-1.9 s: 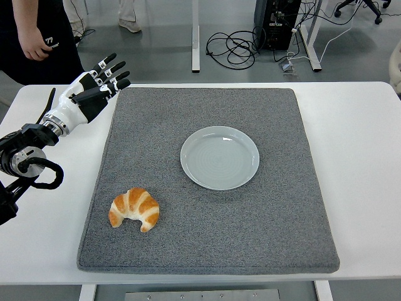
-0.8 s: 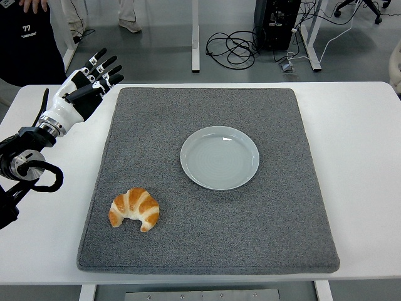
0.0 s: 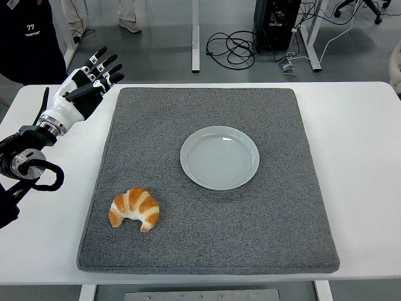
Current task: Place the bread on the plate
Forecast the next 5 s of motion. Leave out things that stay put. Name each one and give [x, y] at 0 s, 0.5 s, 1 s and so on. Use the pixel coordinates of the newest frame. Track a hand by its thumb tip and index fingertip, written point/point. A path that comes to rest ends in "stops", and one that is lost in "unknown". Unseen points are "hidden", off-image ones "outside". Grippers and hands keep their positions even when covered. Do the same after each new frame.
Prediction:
black and white robot hand: [124, 76]/[107, 47] [134, 80]/[117, 46] [139, 94]/[134, 44] [138, 108]/[147, 45] [131, 127]/[156, 64] [128, 153]/[161, 97] [124, 180]/[158, 128] [130, 206]/[161, 155] [136, 229]/[167, 181] [142, 225]/[167, 182] [144, 224]/[167, 190]

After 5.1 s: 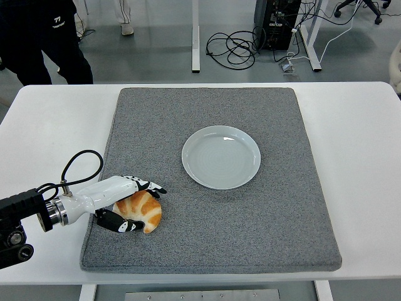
croissant: [138, 209] [136, 189] [126, 170] [107, 132] [121, 86] [194, 91] [217, 116] [214, 140] [212, 151] stops
black and white robot hand: [144, 224]/[167, 192] [143, 204]/[160, 179] [134, 183]/[149, 161] [116, 144]/[130, 120] [133, 98]/[144, 73] [204, 105]/[215, 81] [224, 130]/[239, 111] [222, 153]/[236, 135] [220, 163]/[234, 145] stops

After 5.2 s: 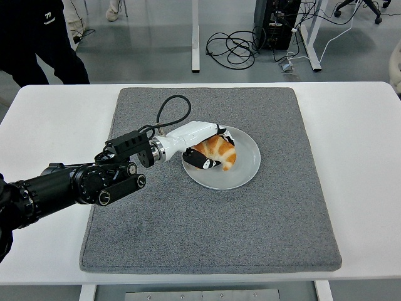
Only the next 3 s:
black and white robot hand: [221, 163]/[234, 145] [223, 163]/[239, 135] [223, 150]/[235, 106] [203, 119]/[200, 70] [170, 83]/[148, 36] [156, 75]/[131, 35] [145, 74]/[123, 42]

